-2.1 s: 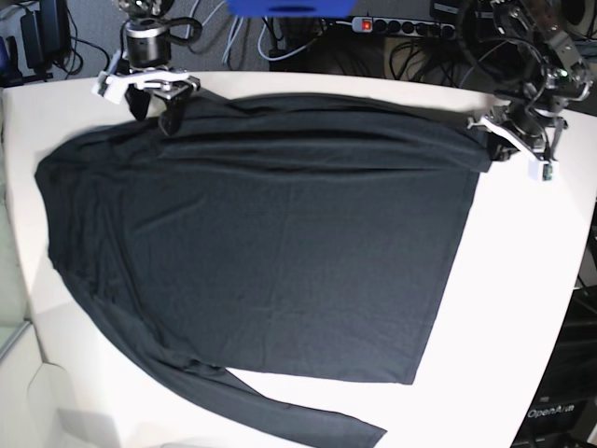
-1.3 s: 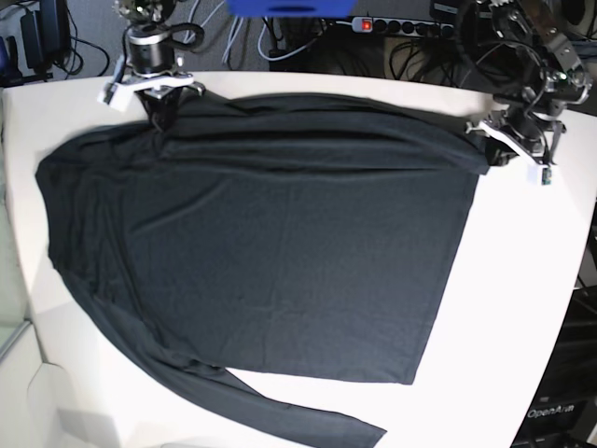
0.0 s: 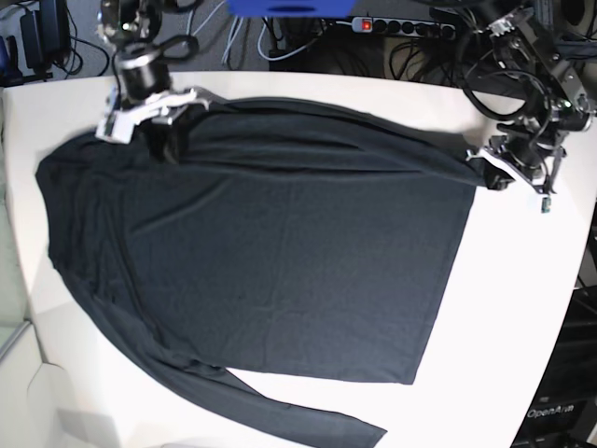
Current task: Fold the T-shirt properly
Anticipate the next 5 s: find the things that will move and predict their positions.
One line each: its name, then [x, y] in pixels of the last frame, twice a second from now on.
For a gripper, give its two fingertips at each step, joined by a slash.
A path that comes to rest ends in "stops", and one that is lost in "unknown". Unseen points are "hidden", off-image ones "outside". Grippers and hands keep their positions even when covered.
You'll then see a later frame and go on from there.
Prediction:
dark long-sleeved T-shirt: [253, 243] [253, 243] [253, 243] [253, 243] [253, 243] [253, 243] [253, 243] [252, 246] [252, 255] [251, 266] [251, 274]
robot's left gripper: [490, 184]/[489, 184] [490, 179]/[489, 179] [490, 180]/[489, 180] [490, 178]/[489, 178] [490, 175]/[488, 175] [489, 172]/[488, 172] [483, 171]/[481, 171] [485, 186]/[484, 186] [485, 210]/[484, 210] [482, 234]/[481, 234] [471, 251]/[470, 251]
robot's right gripper: [186, 165]/[170, 162] [181, 157]/[165, 155] [191, 125]/[168, 118] [183, 115]/[163, 104] [186, 134]/[167, 123] [187, 143]/[170, 133] [180, 135]/[179, 134] [168, 152]/[166, 152] [174, 180]/[172, 179] [166, 203]/[164, 202] [161, 220]/[159, 219]

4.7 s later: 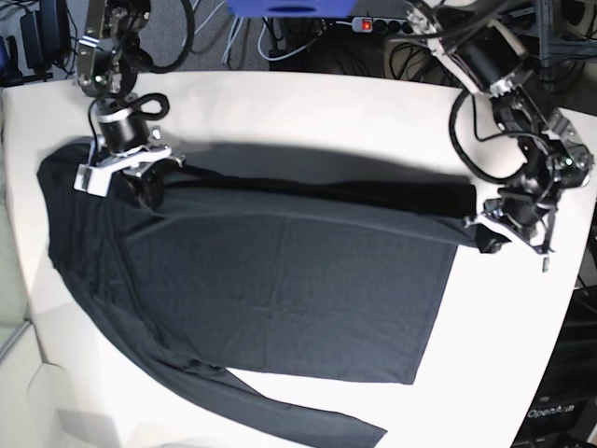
robot's left gripper: [481, 247]/[480, 247] [472, 260]/[471, 260] [469, 273]/[469, 273] [478, 291]/[477, 291] [478, 291]/[478, 292] [484, 265]/[468, 268] [476, 245]/[460, 247] [440, 265]/[422, 263] [424, 243]/[423, 243] [428, 232]/[427, 232] [434, 212]/[434, 212]
robot's right gripper: [160, 210]/[158, 209] [158, 230]/[156, 230] [155, 235]/[153, 234] [157, 254]/[155, 254] [158, 257]/[156, 256] [167, 254]/[152, 250] [145, 239]/[123, 235] [96, 222]/[89, 219] [86, 207]/[84, 207] [91, 202]/[89, 202] [85, 189]/[84, 188]

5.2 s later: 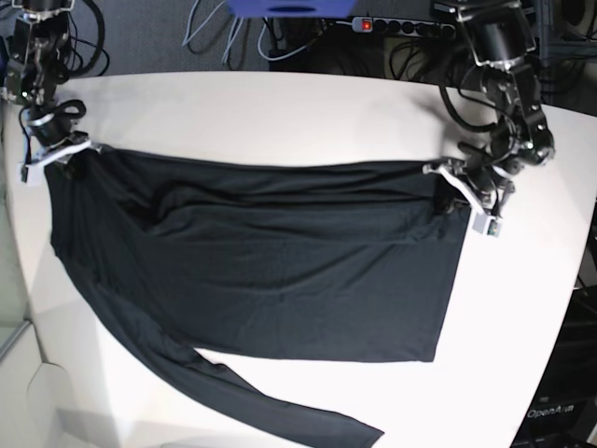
dark long-sleeved T-shirt: [255, 262] [267, 232] [268, 222] [270, 212] stops
robot's left gripper: [439, 199]/[439, 199] [474, 165]/[473, 165] [477, 143]/[477, 143] [479, 141]/[478, 141] [481, 153]/[481, 153] [486, 167]/[486, 167] [516, 207]/[512, 207] [527, 250]/[498, 249] [529, 264]/[501, 263] [541, 264]/[513, 264] [540, 266]/[512, 265]
robot's right gripper: [87, 173]/[86, 172] [86, 141]/[85, 140] [82, 115]/[81, 115] [81, 114]/[80, 114] [88, 134]/[87, 133] [79, 164]/[78, 164] [67, 217]/[65, 217] [75, 265]/[51, 265] [100, 261]/[75, 263] [113, 245]/[89, 245] [101, 241]/[96, 241]

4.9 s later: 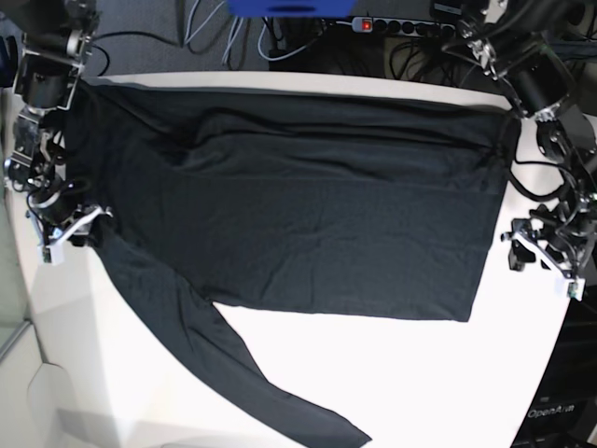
robot's left gripper: [540, 264]/[512, 264] [524, 277]/[497, 279] [501, 296]/[474, 300] [487, 302]/[460, 306] [491, 296]/[464, 301] [469, 301]/[441, 304] [457, 299]/[455, 300] [456, 295]/[454, 295] [455, 289]/[452, 289] stops
robot's right gripper: [105, 241]/[92, 241] [100, 238]/[99, 238] [103, 235]/[101, 235] [103, 234]/[101, 234] [103, 234]/[101, 234] [103, 234]/[101, 234] [103, 234]/[101, 235] [98, 252]/[97, 252] [106, 240]/[99, 242] [87, 259]/[72, 260] [83, 254]/[72, 254]

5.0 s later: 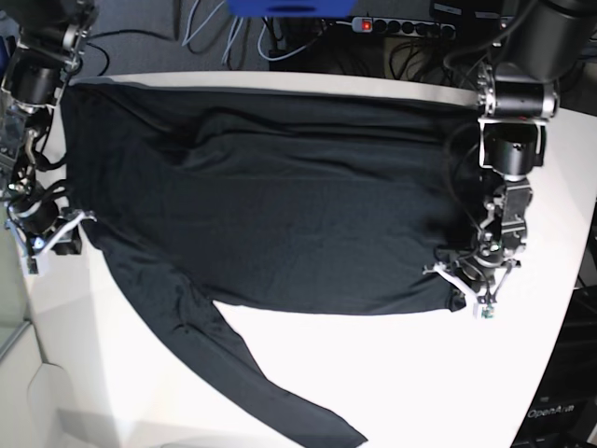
dark long-sleeved T-shirt: [271, 210] [271, 210] [271, 210] [271, 210] [271, 210] [271, 210] [271, 210] [271, 209] [269, 207] [266, 195] [262, 182]
robot's left gripper: [455, 285]/[453, 285] [455, 285]/[453, 285] [455, 285]/[452, 285] [455, 285]/[453, 285] [454, 285]/[452, 285] [454, 285]/[452, 285] [454, 285]/[452, 285] [454, 286]/[451, 286] [447, 278]/[445, 278] [471, 268]/[469, 268] [486, 257]/[484, 257]
robot's right gripper: [83, 254]/[72, 254] [63, 272]/[53, 270] [82, 253]/[67, 250] [108, 264]/[84, 262] [126, 283]/[104, 277] [131, 285]/[110, 279] [146, 281]/[135, 278] [137, 274]/[135, 273] [127, 260]/[125, 260] [118, 242]/[116, 242] [103, 215]/[101, 216]

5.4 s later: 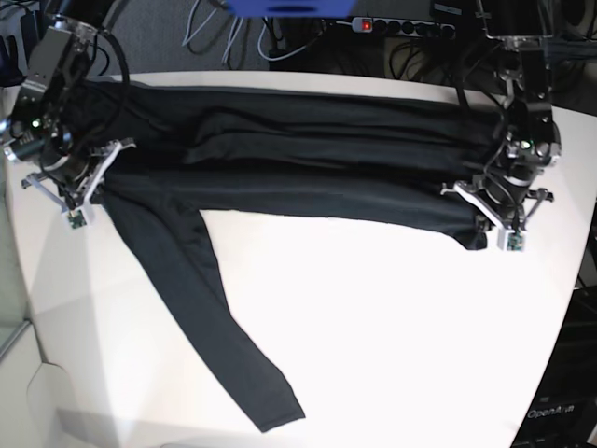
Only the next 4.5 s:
dark long-sleeved T-shirt: [260, 174] [260, 167] [261, 166] [261, 166] [261, 165] [262, 165] [266, 163] stops
robot's left gripper: [481, 227]/[478, 227] [493, 211]/[491, 210] [490, 172]/[488, 171] [490, 167]/[488, 167] [495, 168]/[483, 166] [501, 168]/[478, 164] [515, 152]/[492, 152] [517, 180]/[494, 178] [527, 200]/[504, 197] [535, 155]/[513, 155]
robot's right gripper: [107, 188]/[105, 188] [101, 162]/[99, 163] [104, 155]/[102, 156] [116, 139]/[114, 139] [122, 137]/[104, 142] [103, 139]/[80, 145] [65, 165]/[41, 169] [81, 175]/[57, 179] [108, 204]/[85, 210] [140, 262]/[119, 268]

